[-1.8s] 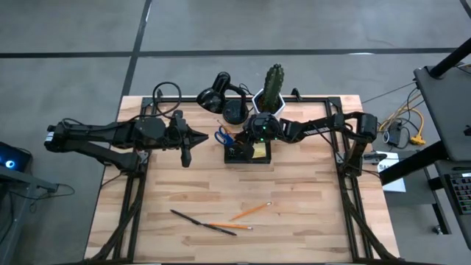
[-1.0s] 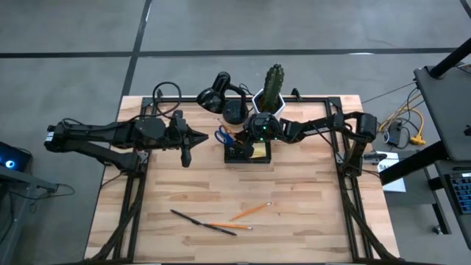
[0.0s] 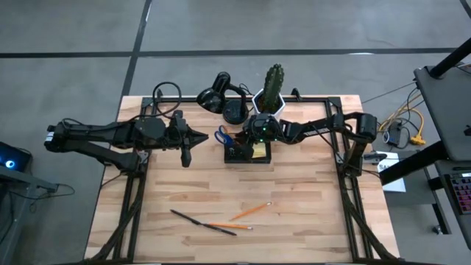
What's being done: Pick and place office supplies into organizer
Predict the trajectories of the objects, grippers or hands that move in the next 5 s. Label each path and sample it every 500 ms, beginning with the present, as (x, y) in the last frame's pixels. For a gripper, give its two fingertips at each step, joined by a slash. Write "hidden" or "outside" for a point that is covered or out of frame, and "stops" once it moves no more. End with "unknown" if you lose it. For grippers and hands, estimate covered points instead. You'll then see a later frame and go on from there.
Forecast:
robot's right gripper: (234, 139)/(235, 137) (233, 142)/(234, 139) (232, 144)/(233, 141) (229, 144)/(230, 140) (238, 156)/(238, 152) (249, 183)/(247, 175) (255, 207)/(252, 199) (254, 211)/(250, 203) (256, 215)/(252, 207) (260, 213)/(257, 206) (258, 208)/(257, 204)

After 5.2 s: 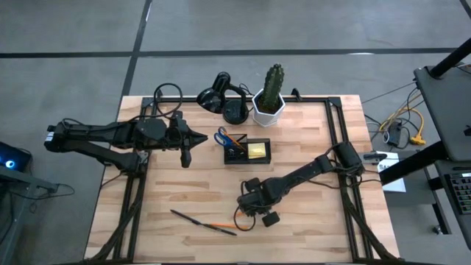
orange pencil: (250, 211) (249, 198) (247, 186) (246, 172) (243, 155) (239, 136) (236, 128) (235, 129) (234, 131) stops
robot's right gripper: (258, 207)/(257, 205) (262, 203)/(262, 203) (258, 193)/(258, 193) (248, 172)/(248, 172) (241, 154)/(241, 154) (239, 139)/(239, 139) (236, 131)/(236, 131) (234, 134)/(234, 134) (235, 136)/(235, 136) stops

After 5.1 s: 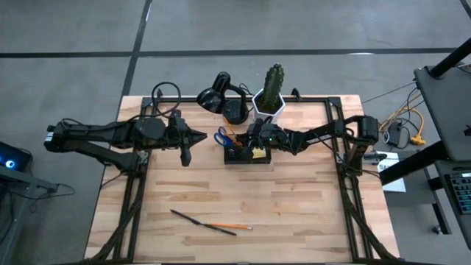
robot's right gripper: (235, 137)/(236, 137) (235, 137)/(236, 137) (235, 138)/(236, 137) (235, 139)/(236, 136) (235, 134)/(237, 130) (248, 143)/(248, 139) (265, 154)/(265, 150) (264, 168)/(264, 163) (265, 180)/(263, 172) (250, 197)/(250, 188) (236, 211)/(237, 203)

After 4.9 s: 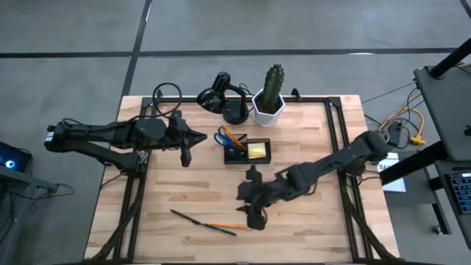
orange pencil: (230, 226) (230, 226) (230, 226) (230, 226) (230, 226) (230, 226) (230, 225) (230, 225) hidden (233, 203) (238, 192)
robot's right gripper: (237, 208)/(238, 200) (238, 223)/(239, 216) (233, 233)/(234, 223) (236, 232)/(237, 223) (238, 230)/(238, 223) (239, 229)/(240, 222) (240, 226)/(240, 225) (241, 227)/(241, 226) (246, 221)/(246, 220) (249, 206)/(249, 206) (243, 193)/(243, 193)

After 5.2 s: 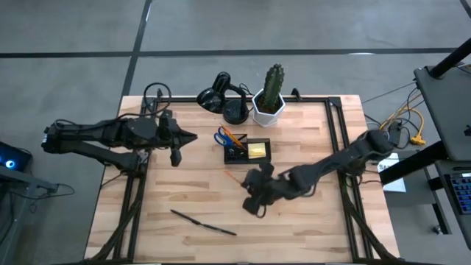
orange pencil: (241, 184) (238, 159) (235, 135) (233, 126) (232, 129) (232, 131) (234, 132) (236, 134) (234, 133) (234, 135) (233, 138)
robot's right gripper: (242, 186)/(242, 186) (237, 162)/(238, 161) (234, 143)/(234, 142) (236, 130)/(236, 129) (233, 135)/(233, 134) (234, 136)/(235, 136) (235, 137)/(235, 137) (238, 138)/(238, 137) (236, 136)/(236, 136) (237, 137)/(237, 137) (237, 140)/(237, 138)

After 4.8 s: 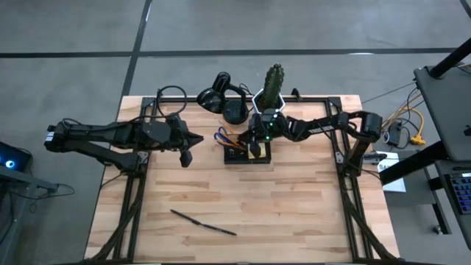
robot's left gripper: (203, 138)/(203, 138) (203, 138)/(203, 138) (203, 138)/(203, 138) (206, 140)/(206, 142) (216, 146)/(216, 148) (222, 179)/(221, 184) (209, 199)/(207, 208) (189, 208)/(187, 218) (185, 211)/(182, 221) (192, 214)/(189, 223) (191, 213)/(187, 223)
robot's right gripper: (237, 138)/(237, 138) (237, 141)/(237, 138) (238, 136)/(238, 133) (258, 145)/(257, 142) (289, 136)/(289, 134) (289, 144)/(289, 143) stops

